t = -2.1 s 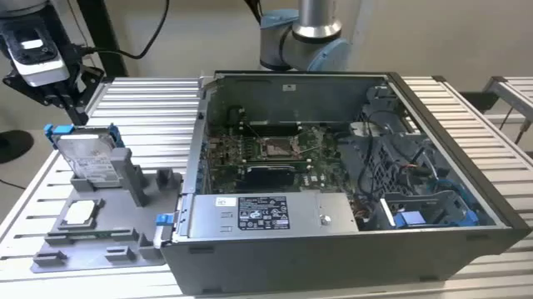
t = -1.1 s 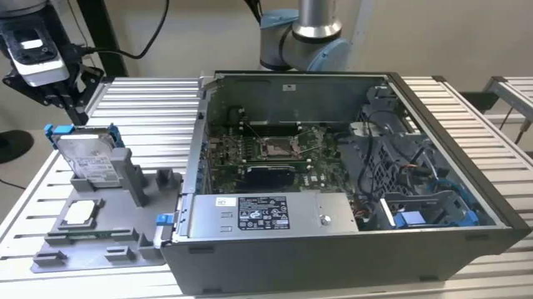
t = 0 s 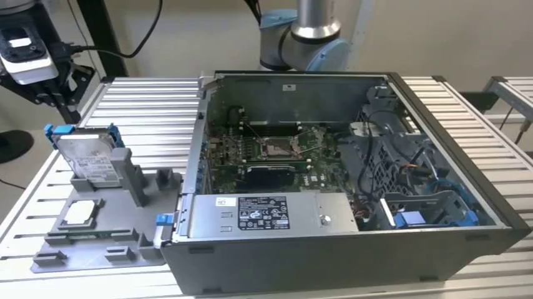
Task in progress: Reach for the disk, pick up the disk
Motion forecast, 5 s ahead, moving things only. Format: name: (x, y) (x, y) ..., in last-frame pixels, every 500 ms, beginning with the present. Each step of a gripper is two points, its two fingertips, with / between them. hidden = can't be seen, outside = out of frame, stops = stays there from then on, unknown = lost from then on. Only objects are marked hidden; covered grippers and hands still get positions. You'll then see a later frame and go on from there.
black two-finger gripper: (71, 123)/(77, 121) (64, 123)/(70, 121) (57, 122)/(63, 120) (52, 122)/(58, 121) stops

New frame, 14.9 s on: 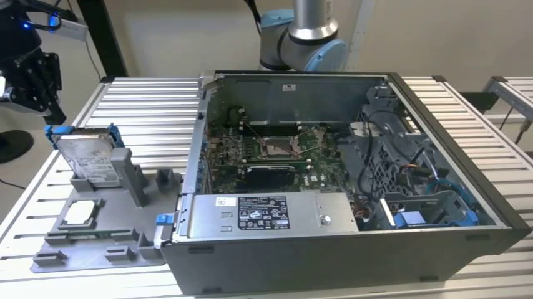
black two-finger gripper: (55, 125)/(60, 119) (48, 131)/(64, 111) (45, 134)/(65, 108) (45, 135)/(65, 109) (47, 137)/(67, 111) (49, 140)/(68, 114) (50, 143)/(69, 117) (52, 146)/(71, 120) (54, 148)/(73, 123) (55, 151)/(74, 126) (57, 154)/(75, 129)

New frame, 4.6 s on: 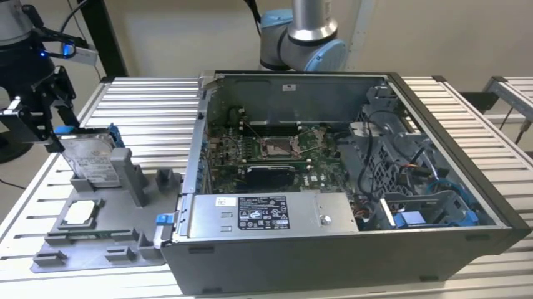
black two-finger gripper: (56, 152)/(74, 126) (58, 155)/(76, 129) (60, 157)/(78, 133) (64, 160)/(81, 135) (67, 162)/(83, 137) (70, 164)/(86, 139) (72, 165)/(88, 140) (73, 165)/(88, 140) (73, 166)/(89, 141) (74, 165)/(88, 143) (75, 163)/(86, 146)

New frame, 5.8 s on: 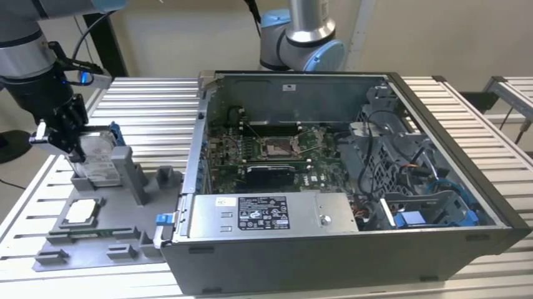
hard disk in blue caddy: (92, 154) (92, 154) (92, 154) (92, 154) (92, 154) (91, 153) (90, 150) (88, 147) (87, 145) (86, 143) (85, 141)
black two-finger gripper: (77, 161)/(84, 150) (77, 161)/(84, 150) (77, 161)/(84, 150) (77, 161)/(84, 150) (77, 161)/(84, 150) (77, 160)/(84, 149) (76, 157)/(82, 146) (74, 155)/(81, 144) (72, 152)/(79, 141) (70, 149)/(77, 139) (69, 147)/(75, 136)

